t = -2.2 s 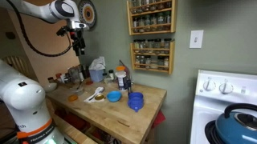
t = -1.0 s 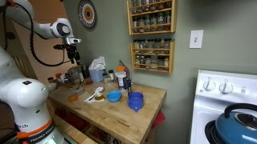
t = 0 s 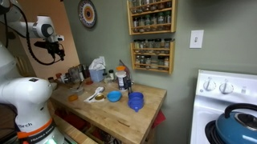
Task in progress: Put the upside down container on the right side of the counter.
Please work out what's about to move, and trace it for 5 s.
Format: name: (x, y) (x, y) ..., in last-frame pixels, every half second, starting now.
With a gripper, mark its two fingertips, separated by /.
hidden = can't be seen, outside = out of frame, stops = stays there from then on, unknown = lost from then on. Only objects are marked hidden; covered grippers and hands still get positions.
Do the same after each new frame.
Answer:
gripper: (63, 60)/(55, 59) (65, 60)/(57, 58) (68, 62)/(60, 61) (73, 65)/(67, 65) (72, 68)/(66, 68) (74, 67)/(68, 67) (74, 67)/(67, 67) (75, 67)/(68, 67) (75, 68)/(68, 68) (76, 69)/(70, 69) (77, 71)/(71, 71)

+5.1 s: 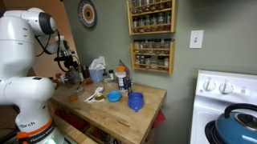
clear plastic blender jar: (75, 75) (75, 75) (75, 74) (76, 72) (76, 72) (76, 72) (78, 68) (79, 67) (84, 68) (96, 73) (103, 76)
gripper: (77, 71)/(71, 71) (77, 70)/(71, 70) (77, 66)/(71, 67) (77, 64)/(71, 65) (77, 64)/(71, 65) (77, 64)/(71, 65) (81, 61)/(75, 61) (81, 61)/(77, 61) (84, 61)/(80, 61) (99, 65)/(96, 66) (102, 68)/(100, 67)

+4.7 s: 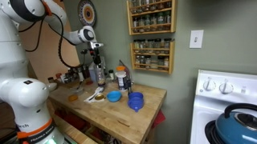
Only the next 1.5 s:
clear plastic blender jar: (100, 75) (105, 76) (109, 78) (111, 79)
gripper: (101, 68)/(98, 68) (104, 67)/(102, 66) (109, 71)/(107, 69) (110, 72)/(109, 71)

